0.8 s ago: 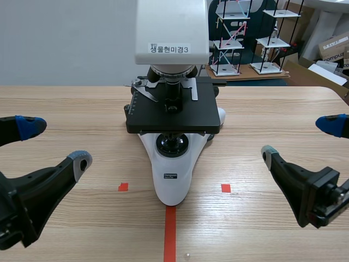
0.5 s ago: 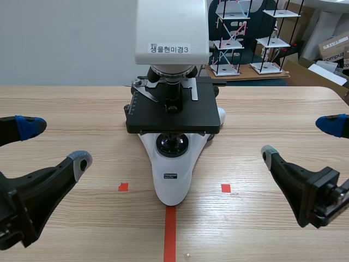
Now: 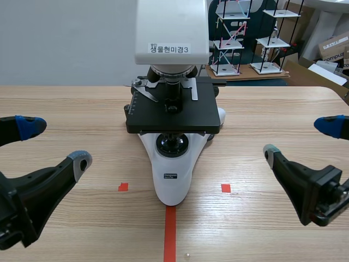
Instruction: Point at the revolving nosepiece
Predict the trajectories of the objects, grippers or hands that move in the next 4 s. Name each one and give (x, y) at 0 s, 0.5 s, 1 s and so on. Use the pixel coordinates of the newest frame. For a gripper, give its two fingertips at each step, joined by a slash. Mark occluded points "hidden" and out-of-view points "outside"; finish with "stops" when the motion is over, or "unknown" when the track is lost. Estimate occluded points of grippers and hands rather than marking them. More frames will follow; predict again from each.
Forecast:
right gripper: (317, 124)/(268, 148) (294, 102)/(287, 101) (255, 91)/(249, 90) (224, 81)/(219, 81) stops

